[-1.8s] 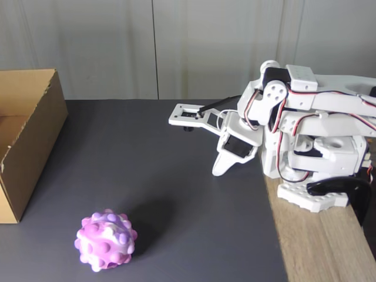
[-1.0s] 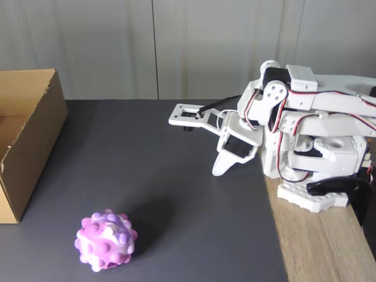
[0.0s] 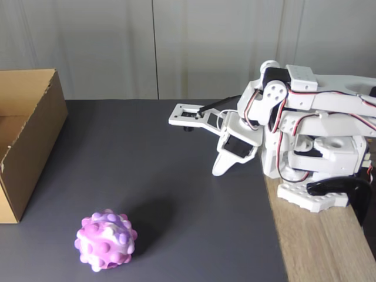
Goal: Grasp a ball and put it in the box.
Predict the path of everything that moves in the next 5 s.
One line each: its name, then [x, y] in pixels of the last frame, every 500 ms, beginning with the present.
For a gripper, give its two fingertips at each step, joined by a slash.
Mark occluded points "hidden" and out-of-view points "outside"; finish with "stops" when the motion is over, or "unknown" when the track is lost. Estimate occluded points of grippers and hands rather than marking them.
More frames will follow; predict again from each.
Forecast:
gripper: [145, 95]/[145, 95] [145, 95]/[145, 95] [145, 95]/[145, 95] [145, 95]/[145, 95] [150, 88]/[149, 89] [142, 81]/[141, 84] [138, 44]/[138, 44] [94, 24]/[94, 25] [68, 47]/[76, 72] [49, 89]/[53, 129] [38, 90]/[40, 146]

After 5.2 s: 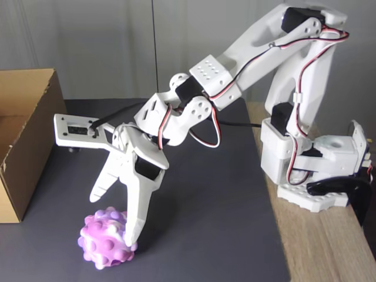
pink and purple bumpy ball: [109, 238] [109, 238] [103, 221] [98, 203] [80, 144] [21, 68] hidden hidden [1, 159] [0, 164] [0, 164]
gripper: [31, 96]/[32, 153] [27, 126]/[31, 180] [20, 139]/[21, 162] [19, 103]/[20, 116] [33, 0]/[30, 8] outside outside outside outside outside outside

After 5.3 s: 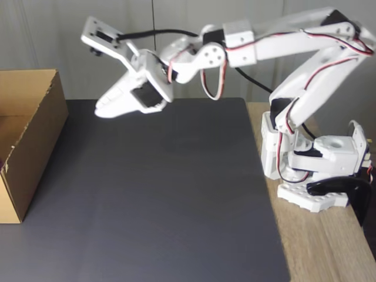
gripper: outside [108, 18]/[107, 20] [145, 17]/[144, 19] [142, 42]/[142, 42] [141, 91]/[141, 91] [143, 96]/[143, 96] stops

